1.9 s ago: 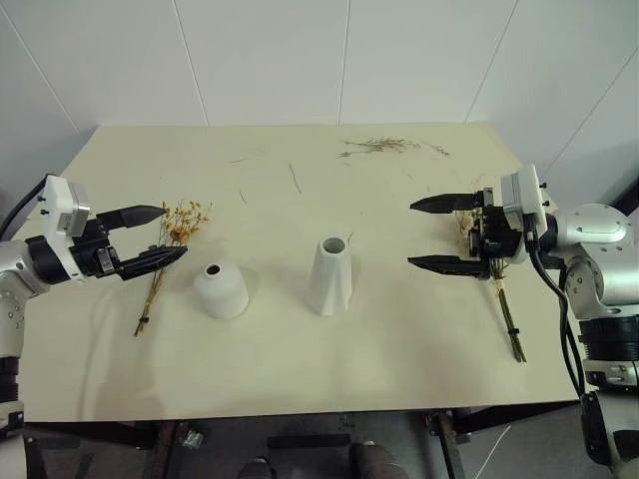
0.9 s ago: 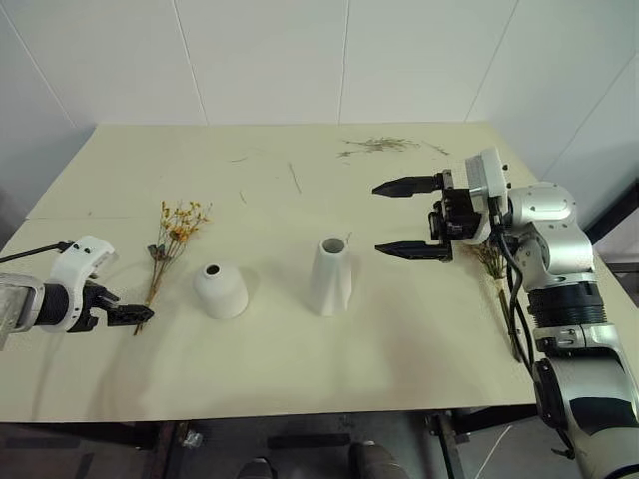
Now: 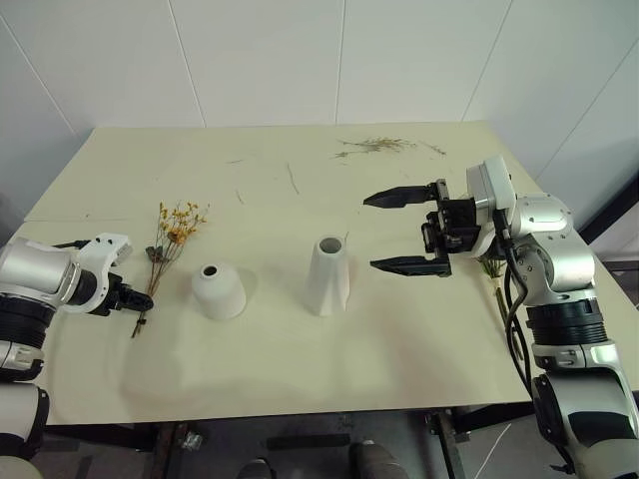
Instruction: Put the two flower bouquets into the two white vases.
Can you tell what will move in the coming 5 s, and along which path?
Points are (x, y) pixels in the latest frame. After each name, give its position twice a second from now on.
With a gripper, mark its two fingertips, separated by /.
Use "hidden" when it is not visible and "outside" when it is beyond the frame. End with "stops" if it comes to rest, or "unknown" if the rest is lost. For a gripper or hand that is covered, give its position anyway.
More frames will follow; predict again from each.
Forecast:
yellow flower bouquet: (169, 249) (167, 247) (155, 198) (143, 148) (146, 112) (160, 125) (168, 142) (178, 154) (182, 160) (189, 197) (188, 202)
left gripper: (149, 302)/(154, 304) (138, 298)/(142, 298) (158, 270)/(162, 270) (179, 242)/(183, 242) (204, 224)/(208, 224) (212, 235)/(216, 235) (213, 243)/(217, 243) (221, 250)/(225, 251) (222, 251)/(227, 255) (204, 257)/(225, 282) (178, 266)/(191, 313)
right gripper: (362, 203)/(369, 263) (362, 201)/(368, 260) (364, 198)/(368, 257) (365, 195)/(367, 254) (366, 194)/(366, 252) (368, 191)/(365, 249) (370, 190)/(366, 248) (370, 188)/(365, 246) (370, 187)/(365, 245) (372, 190)/(364, 246) (468, 203)/(444, 235)

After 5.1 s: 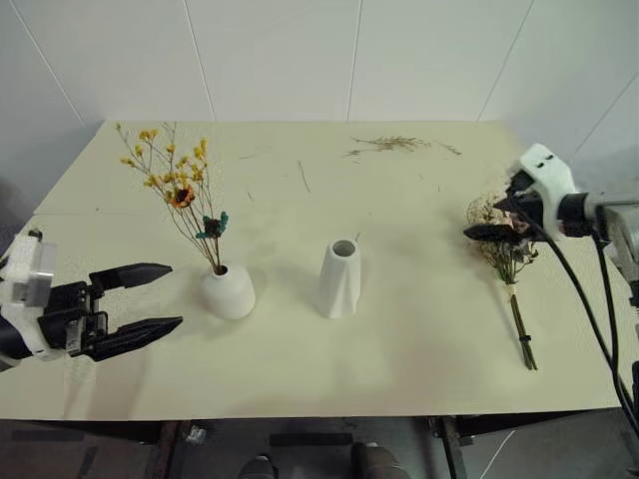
yellow flower bouquet: (187, 202) (181, 203) (180, 204) (177, 204) stops
pink rose and daisy bouquet: (497, 254) (497, 254) (497, 254) (462, 201) (420, 107) (431, 25) (391, 50) (387, 33) (380, 41) (372, 49) (361, 79)
left gripper: (173, 268)/(183, 319) (167, 229)/(181, 286) (174, 230)/(188, 289) (187, 233)/(199, 292) (202, 237)/(211, 292) (213, 237)/(227, 288) stops
right gripper: (492, 206)/(463, 233) (510, 266)/(500, 277) (488, 286)/(481, 293) (449, 249)/(445, 254) (401, 175)/(397, 178) (382, 94)/(376, 99) (346, 132)/(341, 139) (341, 115)/(336, 123) (336, 124)/(331, 131) (330, 133)/(325, 140) (325, 158)/(321, 164)

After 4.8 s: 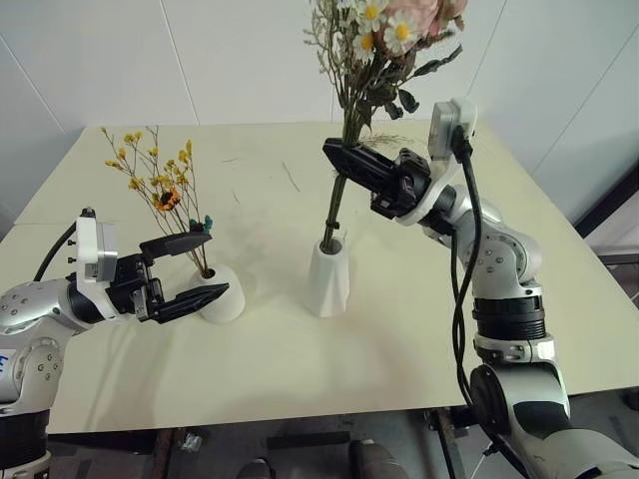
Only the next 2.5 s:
pink rose and daisy bouquet: (367, 60) (351, 108) (350, 123) (343, 149) (334, 163) (332, 165)
left gripper: (212, 237)/(230, 285) (208, 234)/(227, 281) (206, 234)/(224, 281) (202, 232)/(220, 280) (168, 233)/(189, 283) (144, 236)/(166, 285)
right gripper: (327, 140)/(323, 147) (321, 185)/(318, 191) (339, 191)/(329, 213) (354, 202)/(346, 234) (396, 218)/(390, 253) (422, 223)/(414, 256)

